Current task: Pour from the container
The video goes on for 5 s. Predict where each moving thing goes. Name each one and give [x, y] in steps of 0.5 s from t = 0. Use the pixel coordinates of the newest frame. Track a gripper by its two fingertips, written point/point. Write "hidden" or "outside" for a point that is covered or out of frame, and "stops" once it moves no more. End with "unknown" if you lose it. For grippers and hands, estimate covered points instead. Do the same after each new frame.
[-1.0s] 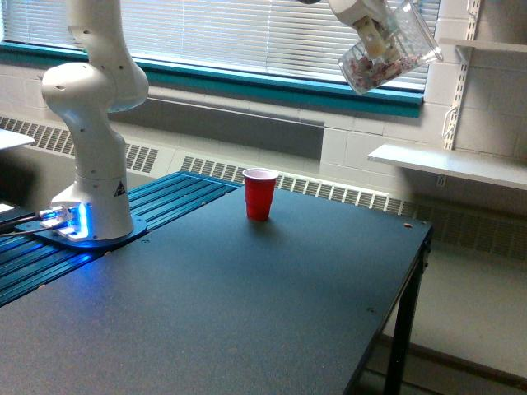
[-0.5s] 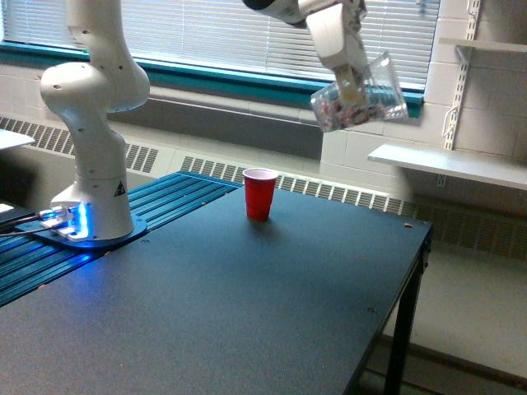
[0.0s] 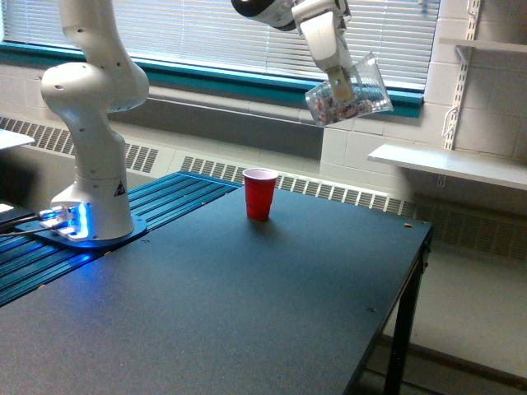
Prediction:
clear plastic container: [349, 94] [349, 100] [344, 100] [322, 98] [301, 88] [283, 91] [265, 98] [251, 110] [243, 114] [232, 124] [229, 130]
small red and white pieces: [339, 109] [341, 114] [337, 110] [315, 106] [294, 96] [276, 98] [259, 105] [246, 116] [237, 121] [227, 130] [224, 136]
gripper: [344, 103]/[344, 103] [345, 107]/[345, 107] [343, 106]/[343, 105] [322, 105]/[322, 104] [302, 92]/[301, 91] [282, 93]/[281, 92] [268, 101]/[268, 100] [252, 113]/[252, 111] [245, 116]/[245, 115] [232, 127]/[233, 125] [228, 133]/[228, 132]

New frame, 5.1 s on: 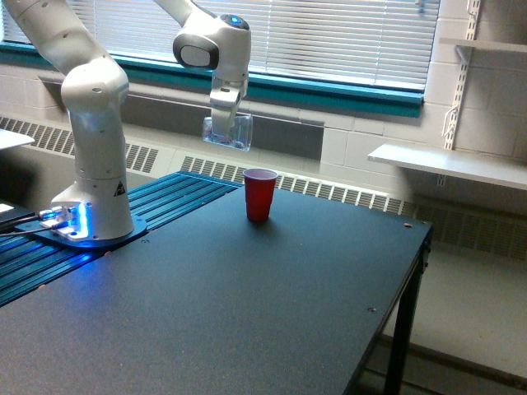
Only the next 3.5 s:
small red and white pieces: [223, 137] [223, 140] [224, 142] [226, 144] [234, 146] [245, 151] hidden hidden

